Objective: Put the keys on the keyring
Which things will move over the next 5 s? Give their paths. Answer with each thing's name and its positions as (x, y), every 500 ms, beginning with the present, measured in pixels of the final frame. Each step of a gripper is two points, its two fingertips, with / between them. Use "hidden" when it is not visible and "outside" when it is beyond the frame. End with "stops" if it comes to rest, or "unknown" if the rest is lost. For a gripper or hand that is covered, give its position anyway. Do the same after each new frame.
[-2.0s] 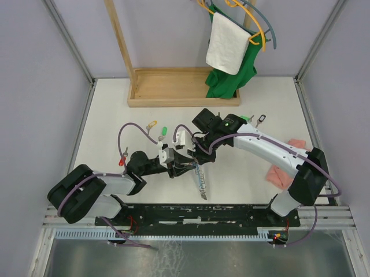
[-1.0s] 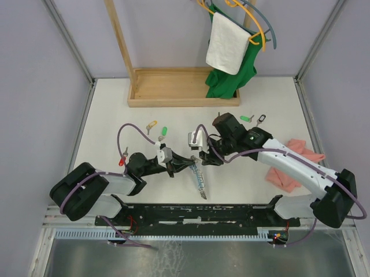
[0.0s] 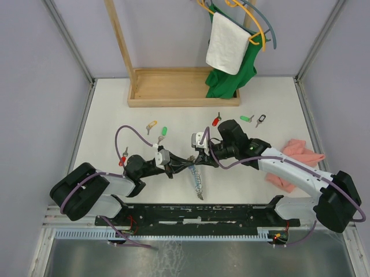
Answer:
large keyring with blue handle: (197, 178) (198, 180) (195, 181) (195, 182) (196, 181) (197, 174) (194, 170) (194, 168) (194, 168) (194, 168) (190, 167)
key with red tag: (217, 120) (217, 120) hidden hidden hidden hidden hidden (217, 120) (217, 120) (217, 121) (220, 135)
robot's left gripper: (194, 162)/(194, 162) (195, 161)/(195, 162) (196, 162)/(196, 164) (196, 163)/(197, 163) (197, 164)/(197, 164) (193, 156)/(193, 156) (186, 153)/(186, 153) (184, 151)/(184, 151) stops
robot's right gripper: (195, 163)/(195, 163) (196, 163)/(196, 163) (198, 163)/(198, 163) (197, 164)/(197, 164) (197, 163)/(197, 163) (200, 146)/(205, 134) (213, 129)/(229, 121) (214, 122)/(230, 119) (215, 118)/(222, 117) (220, 117)/(220, 117) (223, 128)/(223, 128)

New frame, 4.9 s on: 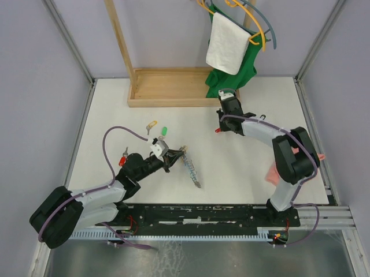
large keyring with blue handle: (191, 167) (187, 166) (188, 168) (189, 169) (190, 171) (190, 172) (190, 173) (190, 174) (188, 172) (188, 171) (189, 177)
key with red tag: (220, 130) (220, 161) (216, 162) (212, 162) (208, 162) (207, 162) (207, 161) (206, 160) hidden (198, 157) (196, 164)
robot's left gripper: (183, 151)/(183, 151) (182, 152)/(182, 152) (181, 155)/(181, 155) (182, 156)/(182, 156) (182, 157)/(182, 157) (183, 158)/(183, 158) (183, 158)/(183, 158) (184, 159)/(184, 159) (183, 158)/(183, 158) (184, 158)/(184, 158) (186, 164)/(186, 164)
robot's right gripper: (223, 126)/(223, 126) (222, 154)/(222, 154) (214, 158)/(214, 158) (210, 156)/(213, 154) (213, 162)/(216, 160) (212, 159)/(214, 158) (213, 160)/(214, 160) (214, 159)/(214, 159) (207, 146)/(207, 146) (199, 153)/(199, 153) (197, 163)/(197, 163)

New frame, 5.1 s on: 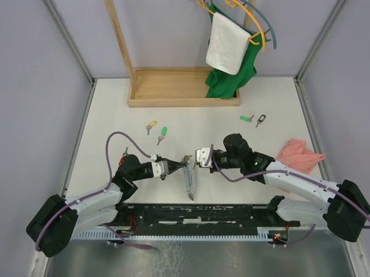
large keyring with blue handle: (189, 178) (189, 179) (189, 179) (189, 179) (189, 179) (189, 177) (190, 176) (188, 175) (188, 173) (194, 176) (197, 182)
robot's left gripper: (187, 164)/(187, 164) (187, 165)/(187, 165) (187, 165)/(187, 165) (187, 165)/(187, 165) (188, 164)/(188, 164) (188, 164)/(188, 164) (188, 161)/(188, 161) (187, 158)/(187, 158) (185, 156)/(185, 156) (184, 153)/(185, 155) (188, 159)/(189, 163)

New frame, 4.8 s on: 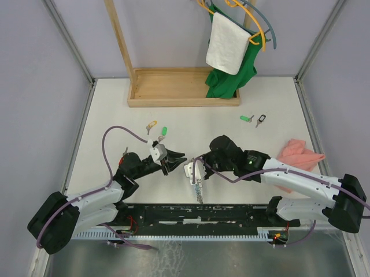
robot's left gripper: (185, 155)/(187, 158) (191, 160)/(192, 164) (194, 162)/(194, 165) (195, 162)/(195, 162) (192, 161)/(192, 161) (192, 157)/(192, 157) (190, 155)/(190, 157) (187, 157)/(189, 160) (192, 159)/(193, 164) (193, 162)/(193, 165) (193, 161)/(193, 161)

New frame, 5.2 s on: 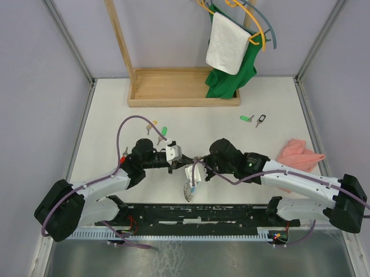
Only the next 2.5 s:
large keyring with blue handle: (191, 181) (193, 176) (195, 170) (200, 163) (202, 159) (202, 159)
robot's left gripper: (193, 161)/(193, 161) (193, 158)/(193, 158) (192, 148)/(192, 148) (195, 135)/(199, 137) (162, 123)/(174, 125) (116, 136)/(136, 134)
robot's right gripper: (200, 160)/(200, 160) (198, 162)/(198, 162) (206, 160)/(218, 144) (220, 154)/(240, 146) (249, 145)/(273, 142) (273, 149)/(297, 148)

